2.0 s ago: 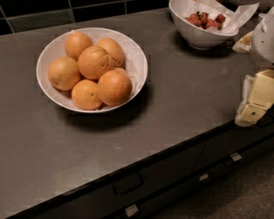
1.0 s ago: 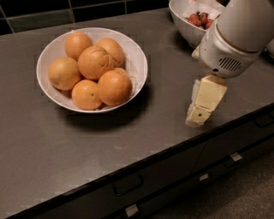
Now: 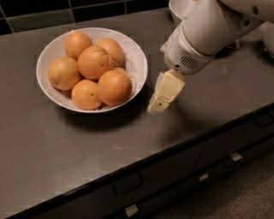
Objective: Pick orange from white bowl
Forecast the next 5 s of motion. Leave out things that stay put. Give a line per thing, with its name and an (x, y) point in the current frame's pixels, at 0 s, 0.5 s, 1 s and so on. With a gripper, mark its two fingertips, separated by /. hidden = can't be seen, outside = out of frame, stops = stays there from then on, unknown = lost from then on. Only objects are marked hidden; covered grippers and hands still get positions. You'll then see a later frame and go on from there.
robot gripper: (152, 112)/(161, 50) (148, 112)/(159, 49) (139, 112)/(153, 48) (120, 112)/(139, 49) (110, 113)/(129, 52) (107, 113)/(127, 54) (100, 114)/(124, 61) (97, 111)/(119, 64) (95, 110)/(116, 65) (95, 110)/(119, 63) (94, 109)/(119, 63)

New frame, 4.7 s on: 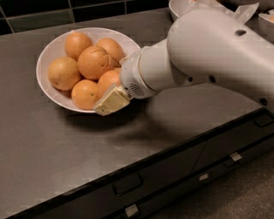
orange: (115, 88) (115, 88) (115, 88) (115, 88) (114, 86) (111, 81) (112, 83) (114, 88) stops
robot gripper: (95, 110)/(119, 63) (93, 108)/(119, 63) (92, 106)/(119, 63) (94, 99)/(115, 67) (93, 97)/(113, 66) (92, 90)/(111, 59) (93, 73)/(103, 55) (95, 61)/(97, 56) (90, 68)/(102, 49) (84, 79)/(109, 40) (79, 97)/(122, 24)

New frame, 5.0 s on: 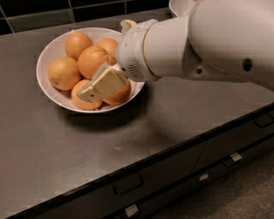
robot gripper: (79, 97)/(122, 24) (86, 85)/(115, 38) (91, 82)/(116, 44) (95, 85)/(121, 49) (98, 89)/(124, 53) (100, 94)/(126, 59) (101, 97)/(127, 63) (100, 98)/(126, 65) (98, 100)/(125, 67) (97, 100)/(123, 67) (96, 100)/(122, 67)

